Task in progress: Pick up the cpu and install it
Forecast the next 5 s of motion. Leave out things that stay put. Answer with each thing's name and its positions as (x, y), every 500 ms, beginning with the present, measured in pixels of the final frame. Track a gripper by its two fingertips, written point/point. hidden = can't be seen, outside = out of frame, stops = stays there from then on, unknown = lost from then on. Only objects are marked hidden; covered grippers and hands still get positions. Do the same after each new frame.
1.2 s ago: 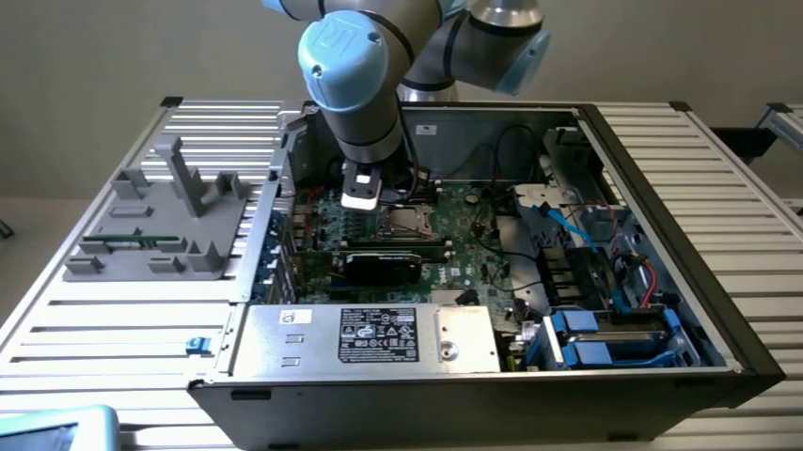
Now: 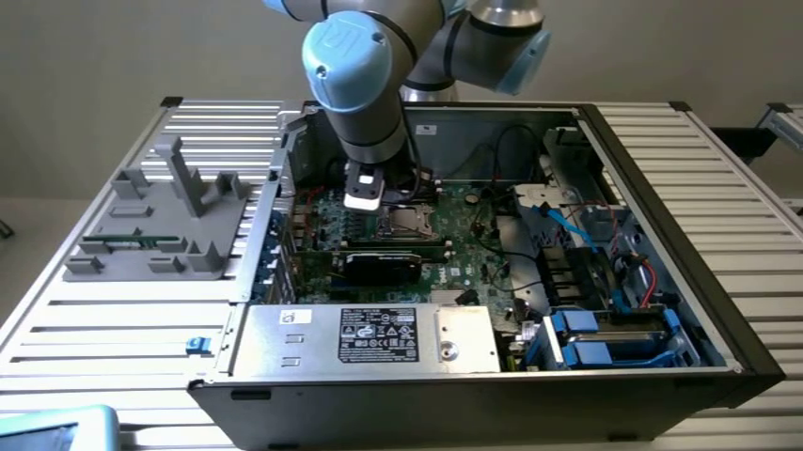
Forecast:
metal CPU socket lever: (404, 203) (404, 203) (404, 203) (404, 203) (401, 201) (393, 195) (389, 194) stops
gripper: (394, 199)/(395, 199) (395, 199)/(396, 199) (397, 199)/(398, 199) (397, 199)/(399, 199) (393, 199)/(394, 199) (383, 198)/(385, 198) (377, 198)/(378, 198) (376, 198)/(377, 198) (376, 196)/(377, 196) (377, 192)/(378, 193) (381, 191)/(382, 192)

